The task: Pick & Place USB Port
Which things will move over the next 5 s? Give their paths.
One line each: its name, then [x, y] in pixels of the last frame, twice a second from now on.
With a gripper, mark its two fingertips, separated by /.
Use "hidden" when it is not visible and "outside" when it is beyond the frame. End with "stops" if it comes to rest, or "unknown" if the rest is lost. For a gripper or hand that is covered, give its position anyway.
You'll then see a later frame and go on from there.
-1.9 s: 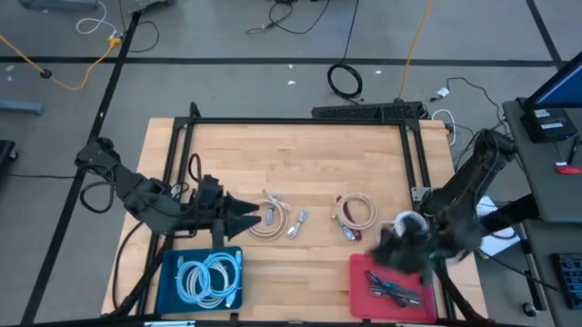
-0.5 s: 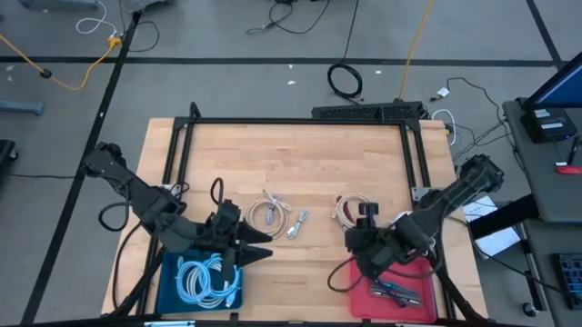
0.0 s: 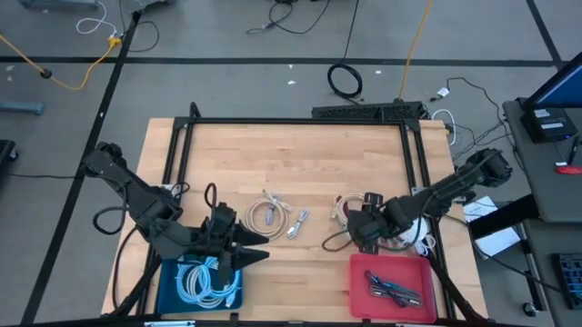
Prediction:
beige coiled cable: [356, 211] [355, 210] [349, 201] [343, 192] [324, 195] [274, 234] [251, 264] [264, 248] [287, 241] [302, 239] [303, 239]
robot's left gripper: [269, 242]/[269, 256] [268, 243]/[268, 257] [268, 243]/[268, 256] [268, 243]/[268, 256] [268, 240]/[269, 253] [260, 227]/[257, 239] [246, 221]/[244, 233] [214, 221]/[218, 221] [254, 220]/[257, 218] [282, 227]/[286, 224] [298, 232]/[301, 229]
robot's right gripper: [360, 231]/[361, 219] [362, 232]/[364, 221] [363, 229]/[364, 219] [362, 222]/[363, 220] [315, 209]/[315, 208] [273, 272]/[273, 271] [239, 281]/[239, 279] [274, 266]/[274, 264] [294, 260]/[294, 257] [308, 263]/[308, 261] [307, 264]/[307, 262]

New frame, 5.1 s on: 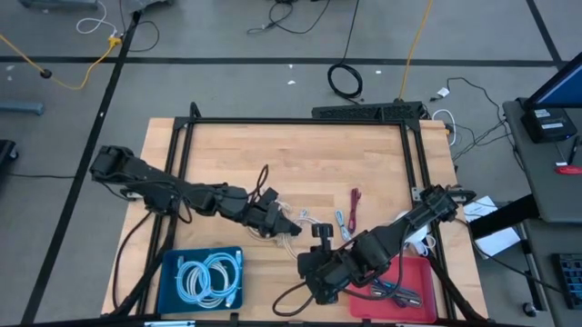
beige coiled cable: [303, 239] [294, 246] [263, 245] [254, 262] [244, 263] [209, 267] [188, 276] hidden hidden hidden [186, 277]
robot's left gripper: [298, 234]/[301, 230] [295, 238]/[295, 238] [249, 225]/[250, 225] [246, 262]/[246, 261] [244, 272]/[246, 272] [194, 267]/[197, 268] [175, 285]/[179, 285] [175, 279]/[179, 280] [178, 270]/[188, 272] [190, 279]/[203, 281] [204, 276]/[216, 276]
robot's right gripper: [307, 263]/[307, 261] [298, 284]/[297, 271] [352, 287]/[344, 269] [389, 259]/[384, 242] [377, 268]/[373, 252] [370, 271]/[367, 256] [378, 262]/[373, 248] [379, 272]/[373, 257] stops

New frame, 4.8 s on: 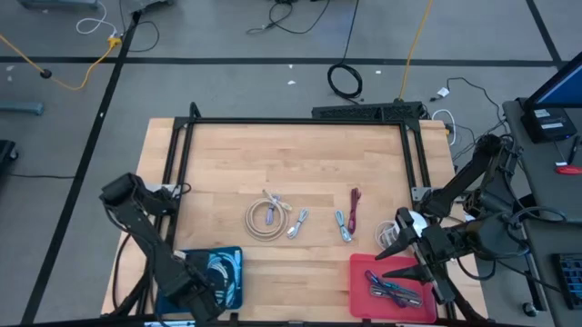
maroon USB cable: [354, 211] [354, 211] [354, 211] [354, 211] [354, 211] [354, 211] [354, 211] [360, 233] [366, 256] [372, 279] [379, 290]
robot's left gripper: [192, 284]/[205, 285] [244, 243]/[252, 243] [279, 213]/[284, 217] [288, 220]/[291, 229] [284, 225]/[288, 236] [282, 225]/[286, 236] [282, 224]/[286, 235] [283, 224]/[287, 234] [282, 221]/[286, 232] [273, 213]/[278, 223] [268, 205]/[272, 214]
robot's right gripper: [382, 275]/[375, 260] [382, 275]/[375, 260] [359, 188]/[364, 180] [350, 192]/[356, 185] [348, 207]/[356, 205] [350, 209]/[358, 207] [348, 213]/[356, 210] [350, 209]/[352, 208] [317, 213]/[317, 212] [377, 286]/[377, 285] [401, 301]/[401, 300]

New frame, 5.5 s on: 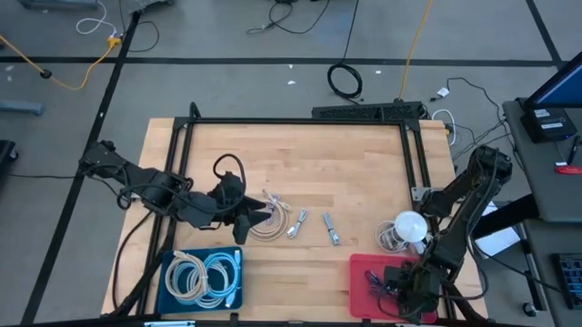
light blue USB cable: [332, 229] [332, 229] [332, 229] [332, 229] [332, 229] hidden hidden [351, 258] [377, 266] [396, 271] [397, 272]
robot's right gripper: [399, 310]/[400, 306] [384, 304]/[387, 294] [327, 226]/[329, 220] [315, 198]/[320, 195] [330, 224]/[336, 219] [331, 231]/[337, 226] [331, 231]/[335, 227] [323, 225]/[324, 224] [389, 281]/[390, 279] [402, 278]/[402, 277] [401, 286]/[401, 282]

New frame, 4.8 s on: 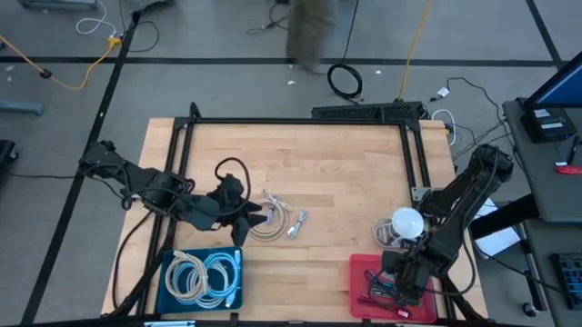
white USB cable: [297, 223] [297, 223] [297, 223] [297, 223] [297, 223] [297, 223] hidden hidden [305, 175] [316, 182] [333, 203]
robot's left gripper: [264, 209]/[268, 218] [263, 210]/[268, 220] [264, 208]/[269, 218] [243, 200]/[253, 206] [257, 208]/[266, 215] [299, 215]/[306, 221] [289, 227]/[296, 233] [295, 233]/[296, 233] [304, 193]/[305, 194] [316, 200]/[317, 200] [322, 213]/[323, 213]
robot's right gripper: [401, 283]/[401, 280] [400, 288]/[401, 282] [347, 273]/[347, 268] [311, 206]/[311, 200] [312, 208]/[312, 202] [339, 199]/[339, 193] [363, 185]/[364, 180] [360, 191]/[361, 186] [341, 202]/[341, 198] [337, 190]/[333, 186] [335, 188]/[331, 183]

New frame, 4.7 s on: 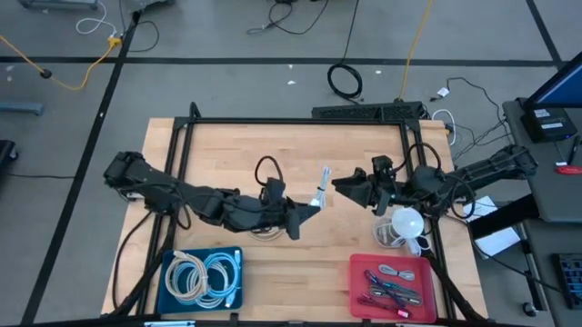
white USB cable: [321, 188] [341, 212] [361, 237] [378, 259] [391, 277] [400, 290] hidden [395, 312] hidden hidden [395, 312]
robot's left gripper: [319, 206]/[320, 207] [324, 214]/[325, 215] [327, 218]/[328, 220] [308, 213]/[308, 219] [304, 207]/[307, 212] [304, 203]/[307, 207] [300, 223]/[301, 230] [295, 232]/[297, 240] [293, 235]/[295, 243] [292, 239]/[293, 247] [292, 246]/[292, 254]
robot's right gripper: [335, 188]/[331, 183] [335, 188]/[331, 183] [334, 191]/[334, 191] [383, 261]/[383, 261] [396, 287]/[396, 286] [401, 286]/[400, 285] [401, 300]/[401, 299] [400, 304]/[400, 303] [397, 318]/[397, 311] outside/[377, 321] [342, 244]/[335, 232]

